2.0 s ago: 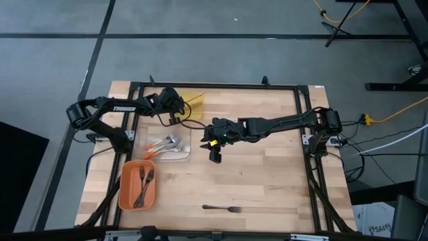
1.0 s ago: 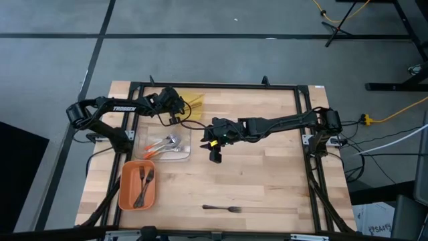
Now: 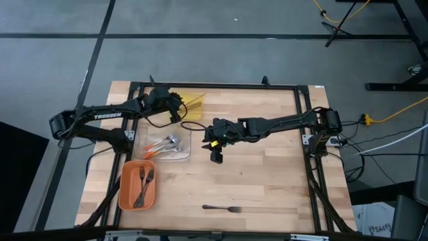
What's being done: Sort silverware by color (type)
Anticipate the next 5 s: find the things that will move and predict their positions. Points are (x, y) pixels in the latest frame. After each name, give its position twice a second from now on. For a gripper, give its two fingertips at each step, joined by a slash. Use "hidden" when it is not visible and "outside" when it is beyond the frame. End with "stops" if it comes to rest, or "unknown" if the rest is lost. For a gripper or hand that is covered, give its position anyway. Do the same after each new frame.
robot's left gripper: (183, 99)/(184, 102) (190, 111)/(191, 114) (193, 124)/(194, 127) (194, 133)/(194, 136) (194, 136)/(194, 139) stops
robot's right gripper: (202, 147)/(203, 142) (203, 154)/(203, 149) (209, 165)/(209, 160) (225, 189)/(224, 183) (227, 187)/(228, 181) (226, 204)/(226, 198) (225, 214)/(225, 208) (223, 213)/(224, 208) (225, 209)/(225, 204) stops

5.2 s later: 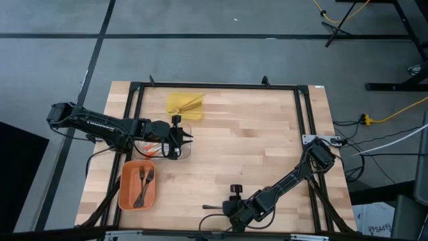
dark metal fork: (223, 208) (223, 208) (223, 208) (221, 204) (218, 196) (210, 187) (207, 181) (200, 163) (190, 160) (185, 161) (185, 161)
robot's left gripper: (193, 137)/(193, 141) (193, 137)/(193, 141) (193, 137)/(193, 140) (193, 137)/(193, 140) (193, 143)/(193, 146) (189, 161)/(189, 164) (187, 168)/(186, 171) (188, 162)/(188, 165) stops
robot's right gripper: (226, 209)/(226, 204) (227, 207)/(227, 206) (227, 206)/(227, 206) (224, 202)/(224, 202) (221, 194)/(221, 194) (215, 185)/(215, 185) (210, 178)/(210, 178) (204, 160)/(204, 160) (192, 158)/(192, 158) (188, 158)/(188, 158) (188, 158)/(188, 158)

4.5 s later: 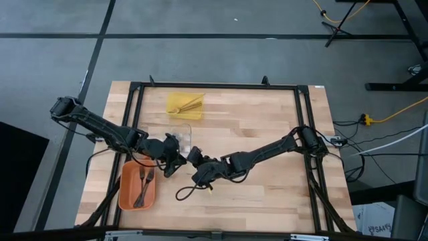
dark metal fork: (185, 161) (185, 161) (185, 161) (185, 161) (169, 166) (146, 176) (134, 179) (137, 181) (139, 184) stops
robot's left gripper: (187, 160)/(187, 163) (187, 162)/(187, 162) (187, 162)/(187, 162) (187, 161)/(187, 161) (170, 166)/(170, 166) (144, 185)/(144, 185) (130, 179)/(130, 179) (133, 177)/(133, 177) (133, 176)/(134, 177) (132, 176)/(134, 177) (129, 183)/(131, 184)
robot's right gripper: (188, 158)/(188, 158) (188, 158)/(188, 158) (188, 158)/(188, 158) (189, 158)/(187, 156) (199, 158)/(197, 155) (209, 156)/(207, 154) stops

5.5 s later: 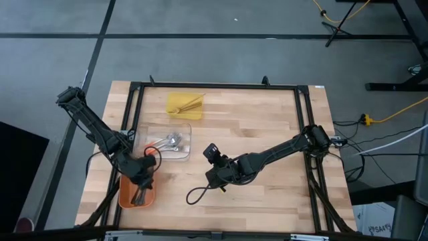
robot's left gripper: (151, 189)/(151, 189) (170, 178)/(170, 178) (187, 157)/(187, 157) (192, 128)/(192, 128) (190, 109)/(190, 109) (190, 105)/(190, 105) (191, 118)/(191, 118) (181, 123)/(181, 123) (175, 118)/(175, 118) (169, 118)/(169, 118) (170, 122)/(170, 122)
robot's right gripper: (210, 156)/(208, 154) (207, 157)/(205, 154) (200, 153)/(200, 153) (209, 142)/(209, 142) (235, 130)/(235, 130) (262, 121)/(262, 120) (263, 130)/(263, 130) (268, 134)/(268, 133) (274, 134)/(274, 133) (275, 134)/(275, 134) (272, 139)/(272, 138)

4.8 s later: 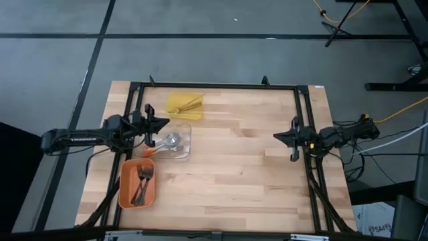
robot's left gripper: (170, 120)/(170, 120) (170, 124)/(170, 124) (170, 126)/(170, 126) stops

